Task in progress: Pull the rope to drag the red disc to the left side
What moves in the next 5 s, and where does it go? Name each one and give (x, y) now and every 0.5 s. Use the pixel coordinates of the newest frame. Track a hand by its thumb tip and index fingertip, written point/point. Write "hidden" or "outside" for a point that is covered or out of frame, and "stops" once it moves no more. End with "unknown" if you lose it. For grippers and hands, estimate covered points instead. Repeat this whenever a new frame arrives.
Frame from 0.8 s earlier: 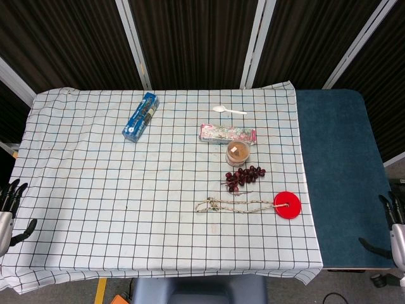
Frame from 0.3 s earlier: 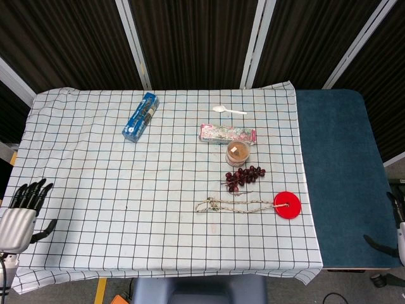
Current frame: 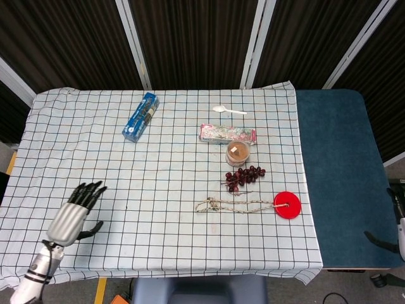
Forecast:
red disc: (287, 205) (287, 205) (287, 205) (287, 205) (287, 205) (287, 205) (258, 204) (191, 205) (119, 204) (94, 203) (94, 203)
knotted beige rope: (238, 206) (238, 206) (238, 206) (238, 206) (238, 206) (238, 206) (208, 202) (136, 199) (64, 195) (63, 199) (85, 206)
left robot hand: (103, 222)/(106, 187) (167, 229)/(180, 197) (193, 227)/(207, 197) (199, 222)/(209, 200) (202, 215)/(209, 203) (198, 210)/(201, 205) (164, 201)/(165, 198) (88, 193)/(89, 190) outside (39, 181)/(39, 177) (80, 203)/(80, 167)
right robot hand: (365, 232)/(388, 188) (374, 232)/(401, 189) (381, 235)/(404, 192) (384, 235)/(404, 192) (388, 234)/(404, 191) (387, 233)/(404, 190) (384, 233)/(404, 190) (376, 232)/(402, 188) (371, 231)/(398, 187) (370, 231)/(394, 186) (369, 232)/(392, 187)

